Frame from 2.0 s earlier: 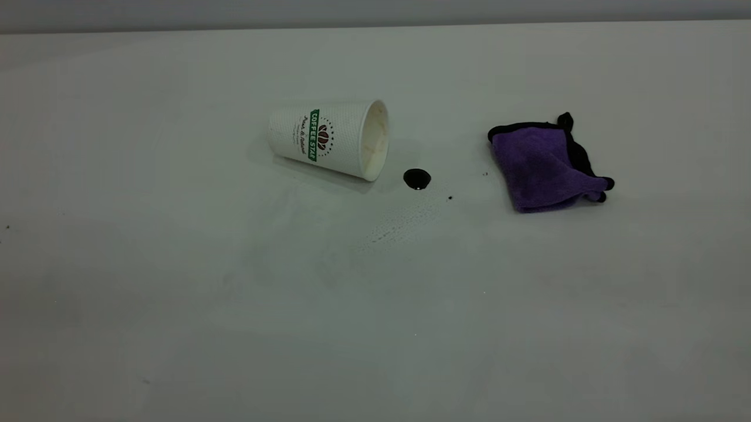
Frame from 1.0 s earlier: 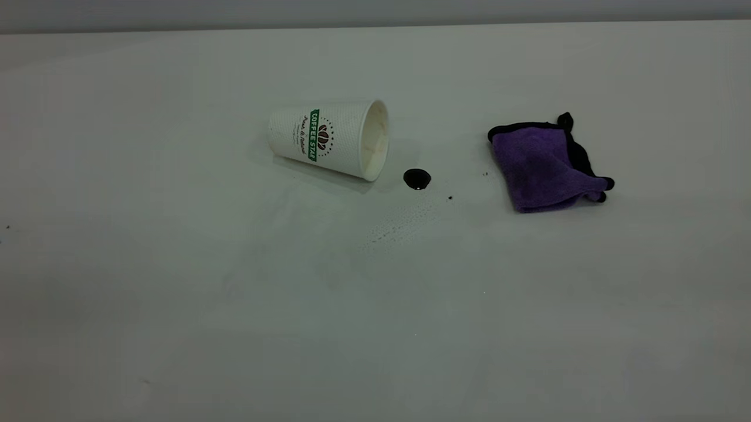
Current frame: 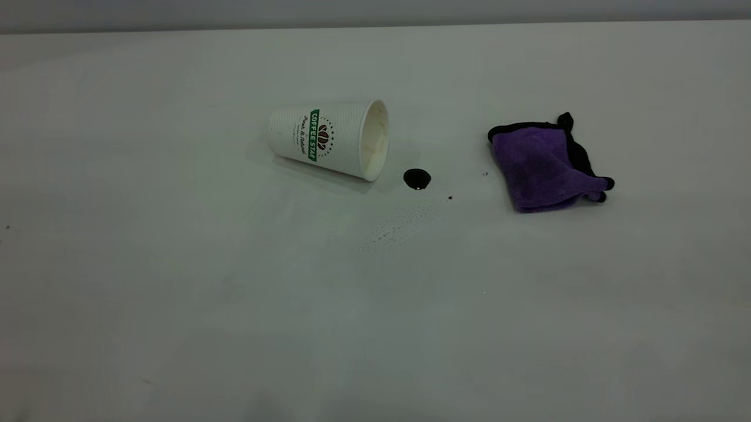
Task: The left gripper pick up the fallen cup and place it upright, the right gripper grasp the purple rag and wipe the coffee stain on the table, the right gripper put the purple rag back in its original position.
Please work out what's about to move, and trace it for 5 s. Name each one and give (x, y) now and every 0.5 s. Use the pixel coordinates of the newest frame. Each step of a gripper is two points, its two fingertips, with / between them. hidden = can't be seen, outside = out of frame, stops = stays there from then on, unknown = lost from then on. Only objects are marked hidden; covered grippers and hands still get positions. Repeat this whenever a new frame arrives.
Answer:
white paper coffee cup: (331, 140) (331, 140) (331, 140) (331, 140) (331, 140) (331, 140) (328, 139) (309, 130) (291, 113) (278, 117) (281, 121)
robot's left gripper: outside outside (204, 42)/(259, 59) (342, 62)/(391, 86) (355, 77)/(401, 101) (337, 78)/(383, 103) (321, 105)/(363, 132) (300, 99)/(303, 101) (261, 77)/(261, 77) (247, 90)/(247, 90) (254, 105)/(254, 105)

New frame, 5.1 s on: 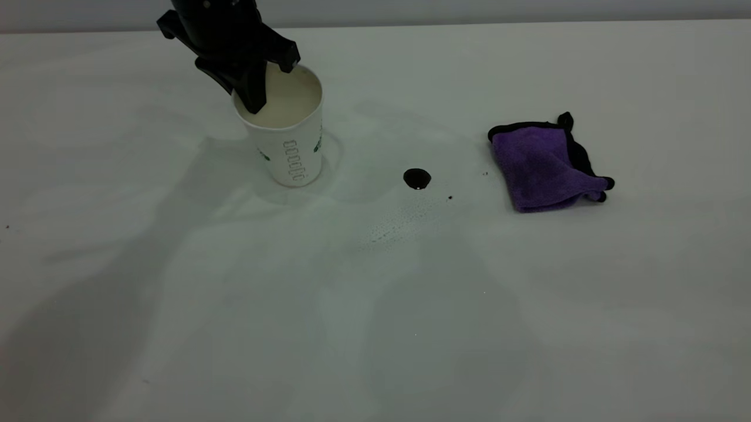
robot's left gripper: (255, 104)/(256, 104) (253, 100)/(260, 103) (234, 89)/(266, 101) outside/(239, 5) outside outside outside outside outside outside outside

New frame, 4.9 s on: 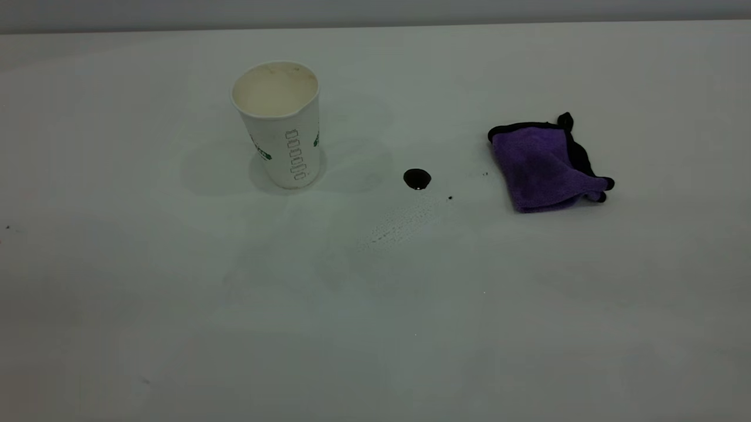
purple rag with black trim: (547, 165) (547, 165) (547, 165) (547, 165) (547, 165) (519, 162) (483, 158) (444, 163) (400, 223) (475, 196) (510, 186)
robot's right gripper: outside outside (714, 24)/outside (580, 136)/(625, 124) (536, 143)/(578, 131) (539, 177)/(570, 162) (509, 155)/(512, 154) (445, 152)/(448, 150) (397, 228)/(400, 226) (495, 187)/(498, 185) (588, 166)/(595, 165)

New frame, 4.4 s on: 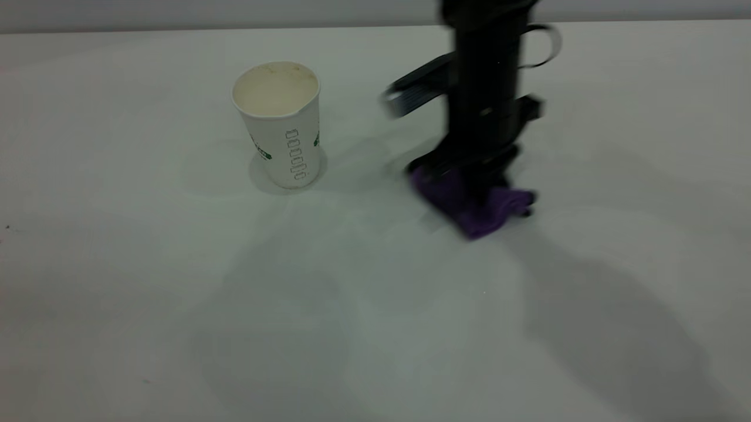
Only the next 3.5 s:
purple rag with black trim: (471, 197) (506, 187) (541, 178) (569, 170) stops
robot's right gripper: (477, 196)/(480, 194) (590, 165)/(595, 163) (551, 179)/(584, 174) (570, 38)/(607, 36) outside outside outside outside

